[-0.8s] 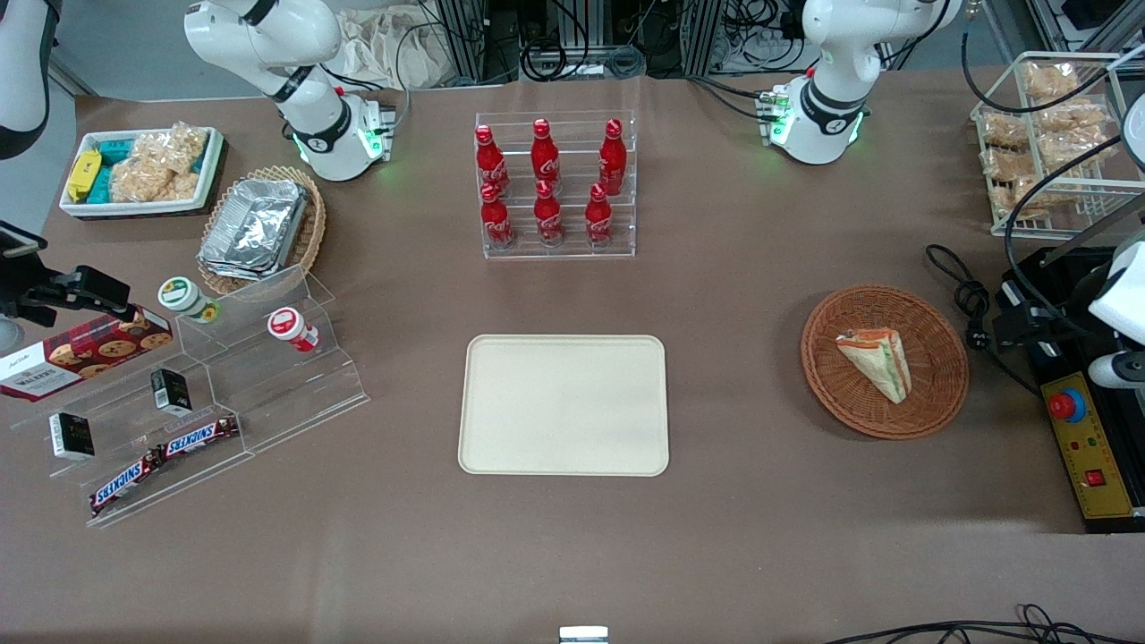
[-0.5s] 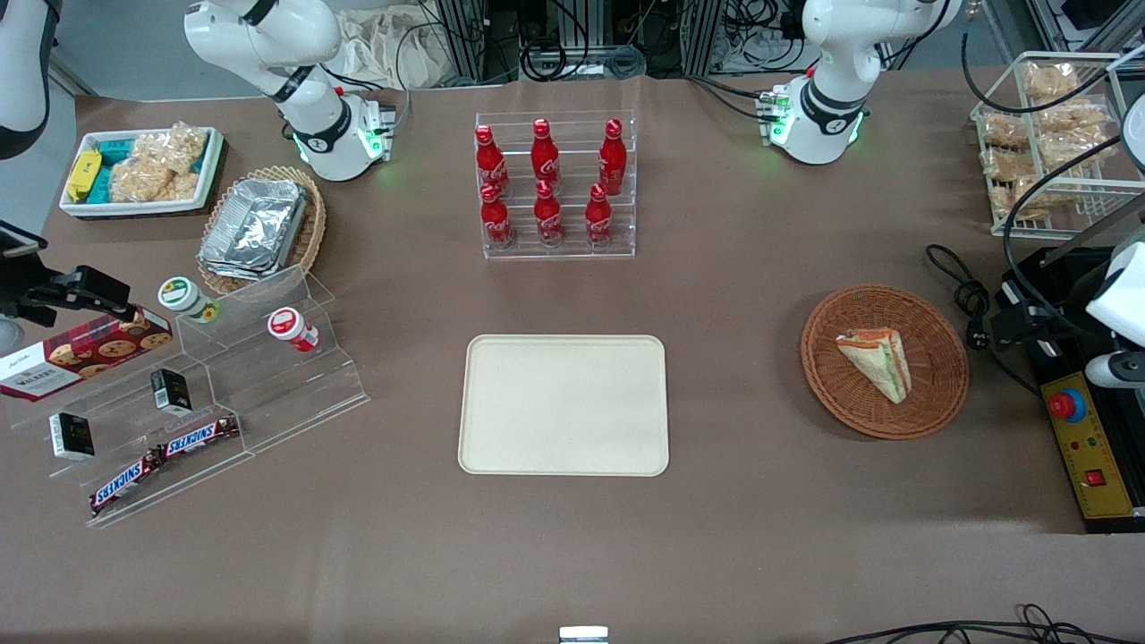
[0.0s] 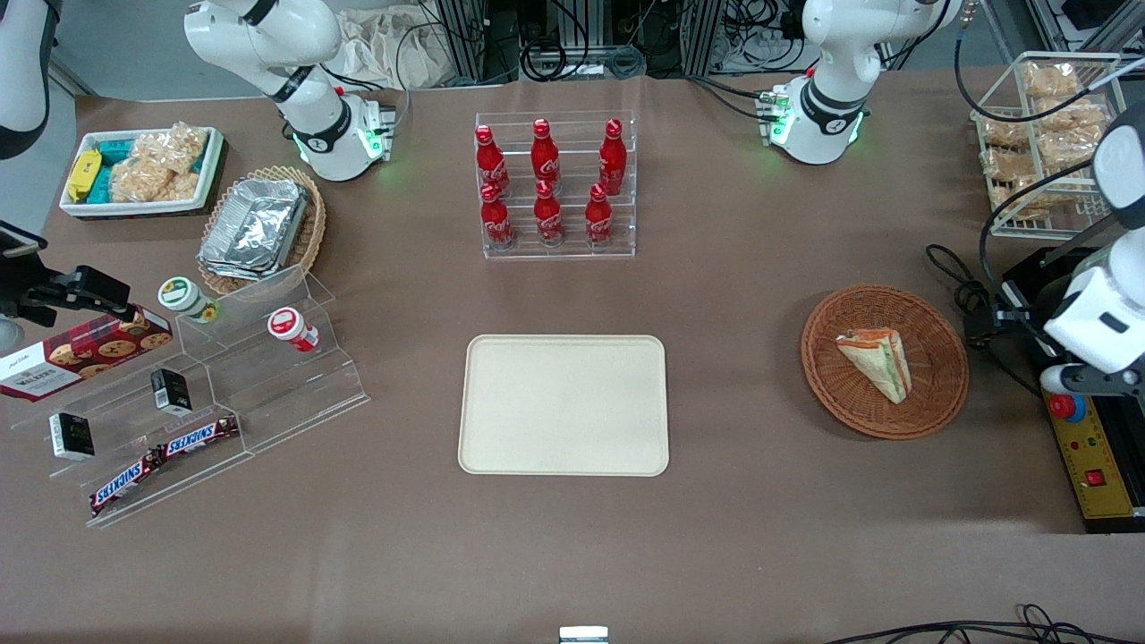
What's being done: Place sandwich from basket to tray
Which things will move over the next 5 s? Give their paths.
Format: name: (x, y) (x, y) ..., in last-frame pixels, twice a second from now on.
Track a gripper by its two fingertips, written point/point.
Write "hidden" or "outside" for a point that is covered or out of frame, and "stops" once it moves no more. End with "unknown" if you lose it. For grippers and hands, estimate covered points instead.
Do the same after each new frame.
wrapped triangular sandwich: (878, 360) (878, 360) (878, 360) (878, 360) (889, 355) (913, 351) (845, 373) (682, 404) (637, 408) stops
gripper: (971, 347)/(1043, 347) (920, 354)/(976, 338) (881, 372)/(922, 347) (866, 375)/(902, 350) (877, 363)/(892, 352) (934, 352)/(944, 346) (847, 375)/(858, 372) (654, 397)/(663, 398) (631, 401)/(642, 403) (627, 398)/(674, 403) (722, 384)/(785, 382)

